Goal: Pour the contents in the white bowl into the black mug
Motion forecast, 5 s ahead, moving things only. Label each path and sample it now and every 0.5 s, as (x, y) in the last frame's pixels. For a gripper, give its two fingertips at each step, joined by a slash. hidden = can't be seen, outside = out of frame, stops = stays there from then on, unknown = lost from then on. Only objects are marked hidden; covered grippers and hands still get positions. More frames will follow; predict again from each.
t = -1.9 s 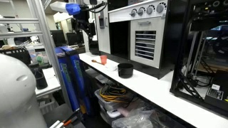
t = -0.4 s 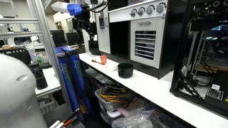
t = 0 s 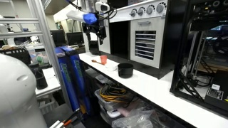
gripper: (102, 44)/(91, 40) (109, 47)/(99, 44) (110, 50)/(100, 47) (108, 52)/(100, 50) (108, 52)/(100, 50) (108, 52)/(100, 50) (108, 52)/(100, 50) (109, 54)/(102, 52) (108, 56)/(102, 54) (106, 58)/(100, 56) (109, 62)/(103, 61)

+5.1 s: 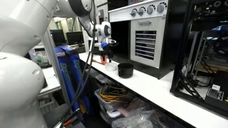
white bowl: (111, 66) (111, 66) (111, 66) (111, 66) (111, 66) (111, 66) (110, 66) (110, 65) (109, 64) (108, 62) (108, 61)
gripper: (110, 62)/(104, 61) (112, 62)/(105, 61) (110, 62)/(104, 61) (109, 62)/(103, 61) (109, 64)/(103, 63) (108, 64)/(104, 64) (107, 64)/(106, 64) (107, 64)/(106, 64) (106, 62)/(105, 62) (104, 61)/(104, 61) (104, 60)/(104, 60)

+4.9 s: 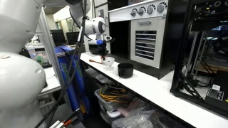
white bowl: (108, 61) (111, 60) (115, 58) (118, 57) (119, 57) (119, 56) (118, 56) (118, 56) (120, 57) (120, 58) (121, 58)
gripper: (104, 60)/(104, 60) (107, 59)/(106, 59) (110, 57)/(110, 57) (113, 55)/(112, 55) (114, 56)/(114, 56) (114, 55)/(113, 55) (112, 55)/(112, 54) (113, 54)/(112, 54) (113, 55)/(113, 55) (114, 57)/(113, 57) (114, 57)/(114, 57)

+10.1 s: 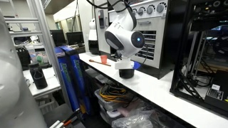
gripper: (116, 59)/(116, 59) (117, 59)/(116, 59) (116, 58)/(116, 58) (116, 56)/(115, 56) (116, 57)/(115, 57) (115, 58)/(115, 58) (115, 57)/(115, 57) (117, 53)/(117, 53) (117, 53)/(116, 53) (116, 52)/(115, 52) (116, 51)/(115, 51)

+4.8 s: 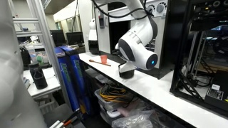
white bowl: (122, 48) (122, 47) (122, 46) (122, 46) (122, 45) (123, 44) (123, 43) (124, 42) (124, 41) (124, 42) (124, 44)
gripper: (115, 51)/(115, 51) (116, 50)/(116, 50) (116, 49)/(115, 49) (115, 49)/(115, 49) (115, 48)/(115, 48) (116, 47)/(115, 47) (116, 47)/(116, 47) (117, 46)/(117, 46) (117, 45)/(117, 45) (117, 45)/(117, 45) (117, 50)/(117, 50)

